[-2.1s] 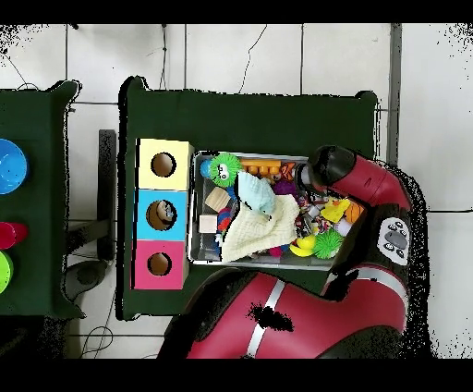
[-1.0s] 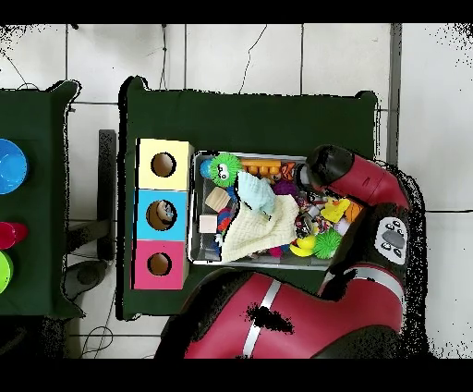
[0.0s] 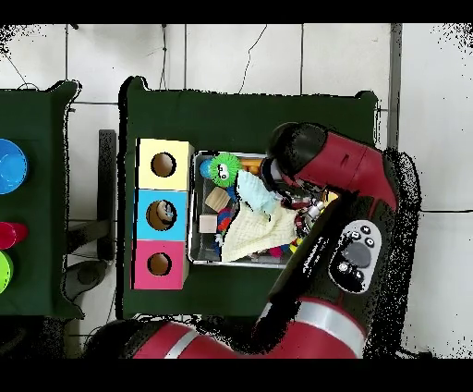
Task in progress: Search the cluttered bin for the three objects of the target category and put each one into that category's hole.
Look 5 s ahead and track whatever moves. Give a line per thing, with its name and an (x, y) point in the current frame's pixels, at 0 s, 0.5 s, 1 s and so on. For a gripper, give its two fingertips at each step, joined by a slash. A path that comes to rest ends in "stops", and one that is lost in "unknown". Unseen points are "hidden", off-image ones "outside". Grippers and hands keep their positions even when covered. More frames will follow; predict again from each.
gripper: (297, 199)/(298, 201) (300, 182)/(300, 185) (299, 177)/(300, 179) (278, 183)/(277, 186) (250, 188)/(250, 190) (225, 187)/(224, 189) (197, 189)/(196, 192) (188, 188)/(187, 190) (205, 177)/(204, 180) (213, 186)/(212, 188) (208, 192)/(207, 194)

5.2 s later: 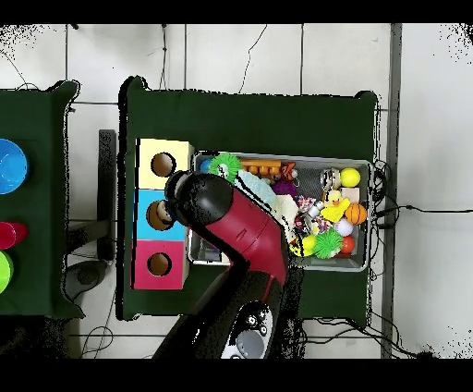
gripper: (206, 195)/(205, 197) (200, 210)/(199, 212) (206, 205)/(205, 207) (186, 202)/(185, 204) (169, 202)/(168, 204) (168, 203)/(167, 206) (174, 209)/(173, 211) (176, 209)/(176, 211) (175, 208)/(175, 210) (172, 211)/(171, 214) (171, 218)/(170, 221)

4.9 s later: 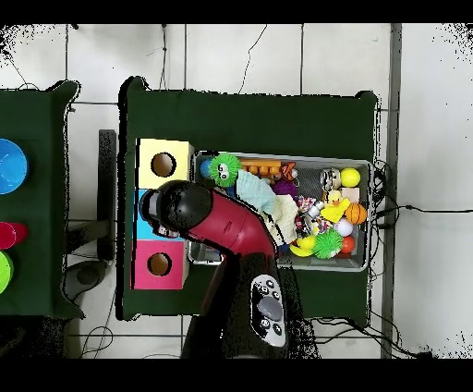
gripper: (171, 218)/(170, 220) (168, 215)/(168, 218) (167, 217)/(167, 219) (164, 218)/(164, 220) (164, 212)/(162, 227) (164, 212)/(161, 227) (158, 216)/(156, 232) (186, 221)/(185, 237) (241, 206)/(239, 222) (259, 189)/(257, 205) (246, 197)/(245, 211)

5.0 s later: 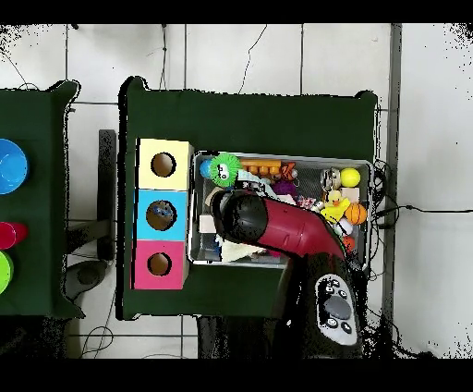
cream cloth: (259, 228) (259, 228) (259, 228) (259, 228) (259, 228) (259, 228) (259, 228) (259, 228) (260, 229) (263, 228) (274, 224)
gripper: (251, 190)/(250, 205) (243, 209)/(243, 224) (260, 218)/(259, 233) (285, 232)/(284, 247) (291, 235)/(290, 249) (287, 234)/(287, 247) (286, 233)/(286, 246) (288, 234)/(288, 247) (292, 235)/(292, 241) (300, 229)/(300, 229) (323, 219)/(323, 219)

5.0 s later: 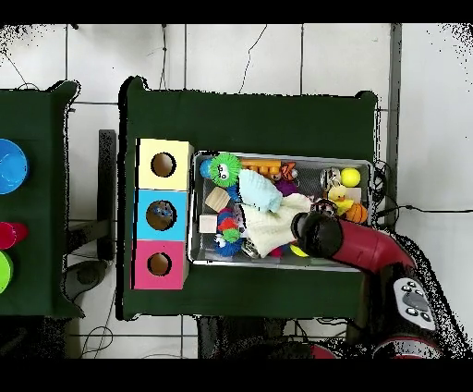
cream cloth: (274, 224) (280, 223) (283, 219) (298, 206) (334, 183) (350, 172) (346, 175) (337, 182) (330, 187) stops
light blue cloth: (259, 190) (262, 189) (263, 188) (266, 186) stops
gripper: (324, 219)/(324, 219) (329, 217)/(329, 217) (327, 197)/(327, 197) (343, 179)/(343, 179) (387, 163)/(387, 163) (409, 163)/(409, 163) (380, 184)/(380, 184) (338, 205)/(338, 205) (333, 207)/(333, 207) (336, 201)/(341, 215) (336, 198)/(342, 212)

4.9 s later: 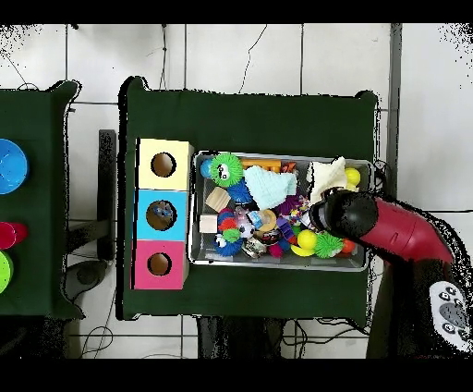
gripper: (336, 199)/(342, 213) (328, 191)/(334, 206) (298, 185)/(302, 201) (269, 186)/(270, 202) (267, 197)/(267, 212) (278, 206)/(277, 221) (272, 209)/(271, 223) (257, 203)/(256, 217) (251, 199)/(250, 213) (260, 195)/(258, 208) (272, 198)/(269, 211)

